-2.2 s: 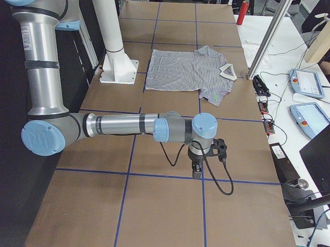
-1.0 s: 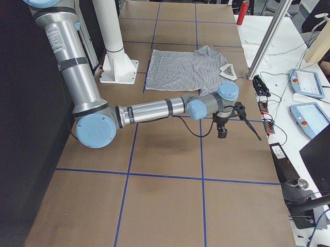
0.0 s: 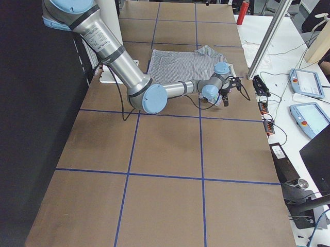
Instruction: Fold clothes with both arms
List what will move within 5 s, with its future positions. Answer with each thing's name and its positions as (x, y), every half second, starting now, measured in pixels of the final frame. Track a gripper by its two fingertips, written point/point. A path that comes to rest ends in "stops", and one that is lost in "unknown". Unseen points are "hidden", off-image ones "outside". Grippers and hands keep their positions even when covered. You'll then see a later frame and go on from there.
robot's right gripper: (223, 96)/(225, 106) (217, 98)/(219, 108) (215, 100)/(217, 109) (215, 102)/(216, 107) (217, 102)/(217, 102) (218, 102)/(218, 102) (218, 102)/(220, 108) (217, 103)/(219, 108) (217, 104)/(218, 107) (218, 104)/(218, 104) (217, 87)/(217, 87)

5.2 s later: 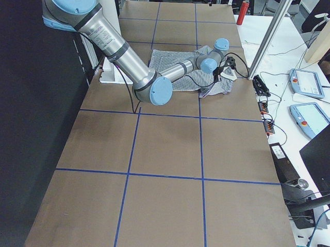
robot's left gripper: (214, 2)/(210, 7) (214, 3)/(210, 7) (215, 3)/(211, 7) (215, 13)/(212, 18) (211, 32)/(211, 36) (206, 41)/(207, 46) (206, 42)/(207, 48) (205, 43)/(206, 49) (205, 44)/(206, 50) (206, 47)/(206, 49) (207, 48)/(207, 48)
robot's right gripper: (215, 82)/(215, 82) (217, 75)/(217, 75) (218, 75)/(219, 78) (216, 72)/(219, 81) (216, 79)/(218, 89) (212, 75)/(214, 86) (210, 75)/(212, 85) stops

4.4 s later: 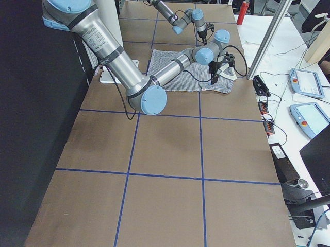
robot's left gripper: (206, 46)/(206, 50) (207, 48)/(207, 48) (209, 48)/(209, 48) (212, 59)/(212, 59) (211, 59)/(214, 63) (204, 52)/(206, 56) (198, 40)/(198, 45) (196, 35)/(196, 40) stops
robot's right gripper: (210, 74)/(212, 84) (209, 75)/(212, 85) (209, 77)/(211, 87) (209, 76)/(211, 87) (208, 77)/(211, 87) (197, 78)/(199, 88) (172, 78)/(170, 88) (154, 81)/(150, 90) (147, 84)/(143, 93) stops

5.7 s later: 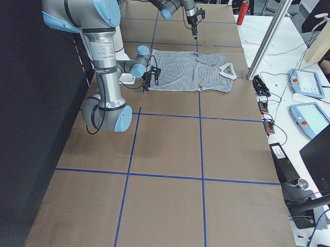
striped polo shirt: (189, 72) (190, 72) (190, 72) (191, 72) (191, 72) (191, 72) (191, 72) (190, 72) (185, 73) (181, 73) (183, 74)
robot's left gripper: (196, 35)/(196, 40) (196, 35)/(196, 40) (184, 34)/(186, 39) (162, 44)/(165, 49) (152, 48)/(155, 53) (153, 51)/(154, 54) (153, 52)/(153, 52) (152, 48)/(153, 48) (147, 44)/(147, 45) (141, 41)/(141, 41) (155, 36)/(155, 36)
robot's right gripper: (149, 87)/(147, 91) (149, 87)/(149, 87) (152, 82)/(152, 82) (153, 80)/(153, 80) (153, 79)/(153, 80) (154, 79)/(154, 79) (154, 79)/(154, 79) (152, 80)/(152, 80) (135, 82)/(135, 82) (133, 78)/(133, 79) (161, 76)/(161, 76)

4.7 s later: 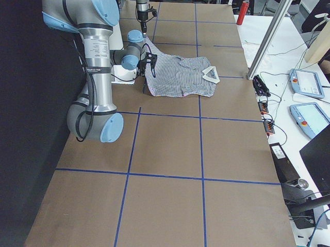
striped polo shirt: (179, 74) (186, 75) (191, 75) (193, 75) (194, 75) (195, 76) (195, 76) (195, 76) (195, 76) (195, 76) (191, 78)
robot's left gripper: (145, 38)/(145, 38) (167, 38)/(167, 38) (187, 43)/(188, 43) (202, 47)/(202, 47) (205, 49)/(205, 49) (206, 50)/(206, 50) (204, 48)/(206, 50) (203, 44)/(206, 47) stops
robot's right gripper: (144, 76)/(144, 77) (179, 76)/(179, 76) (201, 79)/(201, 80) (211, 85)/(211, 85) (213, 87)/(213, 87) (213, 86)/(213, 87) (212, 83)/(212, 89) (198, 84)/(198, 95) (185, 88)/(185, 99) (181, 89)/(181, 99) (178, 91)/(178, 98)

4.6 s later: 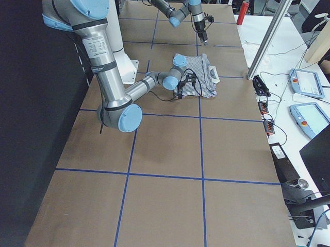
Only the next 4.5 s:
striped polo shirt: (195, 76) (190, 78) (186, 81) (179, 84) (166, 88) stops
robot's left gripper: (202, 43)/(206, 46) (203, 43)/(206, 46) (203, 43)/(206, 45) (202, 41)/(205, 43) (200, 38)/(204, 41) (184, 45)/(188, 48) (164, 56)/(169, 60) (161, 60)/(165, 65) (162, 62)/(164, 65) (165, 63)/(165, 63)
robot's right gripper: (180, 89)/(180, 99) (178, 92)/(178, 97) (174, 94)/(174, 94) (153, 94)/(153, 94) (135, 93)/(135, 93) (145, 84)/(143, 91) (162, 74)/(158, 85) (166, 72)/(162, 83) stops

